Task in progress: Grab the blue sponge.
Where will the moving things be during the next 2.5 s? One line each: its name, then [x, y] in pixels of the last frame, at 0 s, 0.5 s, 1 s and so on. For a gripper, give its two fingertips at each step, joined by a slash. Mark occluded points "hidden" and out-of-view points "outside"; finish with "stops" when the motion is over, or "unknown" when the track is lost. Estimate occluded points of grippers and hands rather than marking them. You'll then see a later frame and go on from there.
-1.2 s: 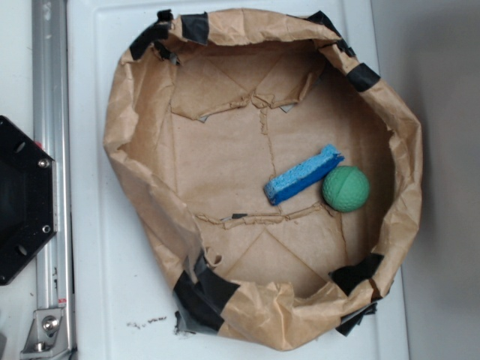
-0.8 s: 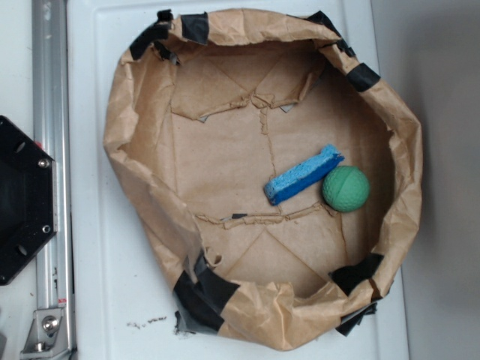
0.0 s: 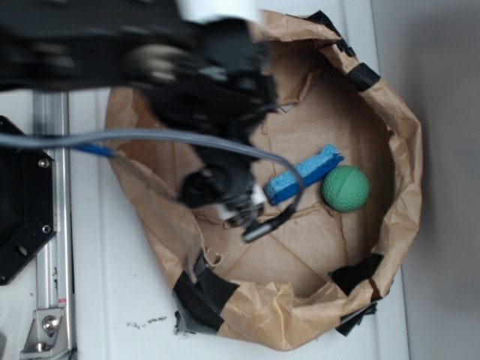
blue sponge: [303, 175] [303, 175] [305, 178] [276, 165] [247, 151] [223, 139]
green ball: [346, 188] [346, 188] [357, 199] [304, 181] [251, 162] [209, 148]
black robot gripper: [204, 154]/[251, 139] [263, 165]/[311, 142] [309, 193]/[334, 156] [275, 179]/[314, 148] [241, 165]/[294, 141] [214, 154]/[277, 135]

